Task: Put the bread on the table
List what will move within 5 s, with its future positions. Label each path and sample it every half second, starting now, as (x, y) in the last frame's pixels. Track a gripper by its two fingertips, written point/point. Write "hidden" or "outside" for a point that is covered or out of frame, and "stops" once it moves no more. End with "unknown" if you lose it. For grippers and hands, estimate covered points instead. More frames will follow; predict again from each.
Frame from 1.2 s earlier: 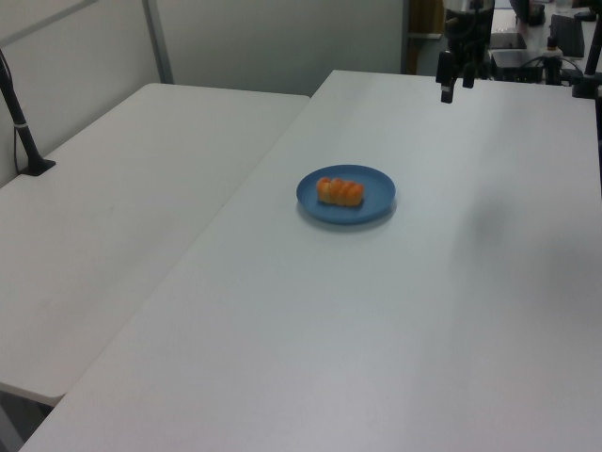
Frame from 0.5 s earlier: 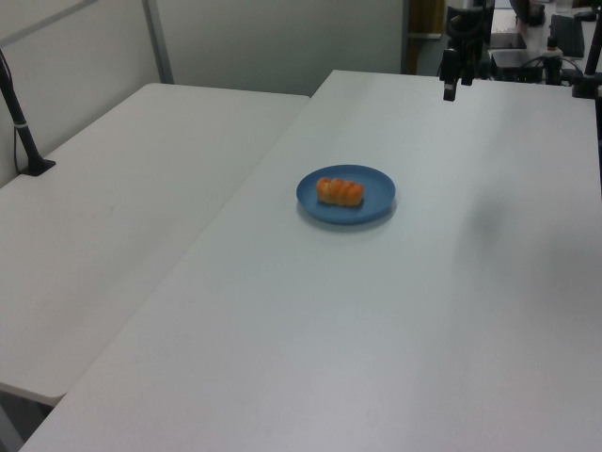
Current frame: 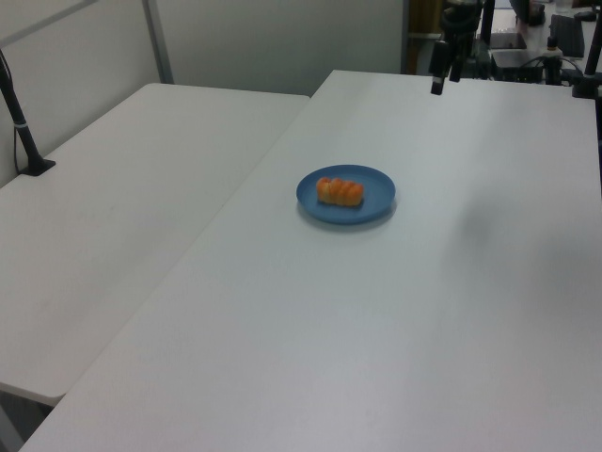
golden bread roll: (340, 192) (340, 192) (340, 192) (340, 192) (340, 192) (340, 192) (338, 189) (337, 176) (342, 124) (358, 116) (372, 151)
gripper: (453, 83)/(436, 95) (420, 99)/(399, 110) (386, 123)/(364, 136) (373, 113)/(351, 127) (362, 140)/(342, 155) (348, 173)/(330, 189) (339, 189)/(332, 196) (333, 178)/(330, 181) (338, 123)/(336, 125) (356, 108)/(355, 110) (366, 149)/(364, 151)

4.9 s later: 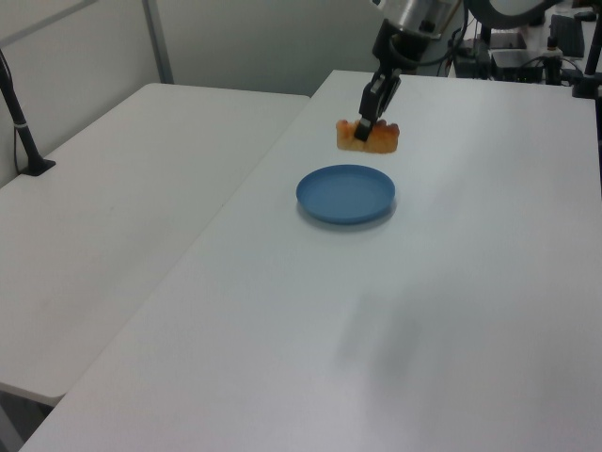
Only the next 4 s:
golden bread roll: (368, 137) (388, 202) (400, 270) (405, 311) (411, 326) (414, 319) stops
gripper: (362, 138)/(361, 140) (382, 202)/(381, 204) (397, 274)/(396, 278) (403, 314)/(401, 321) (408, 324)/(405, 334) (414, 309)/(402, 344) (414, 308)/(401, 344) (414, 263)/(398, 297) (430, 166)/(411, 193)

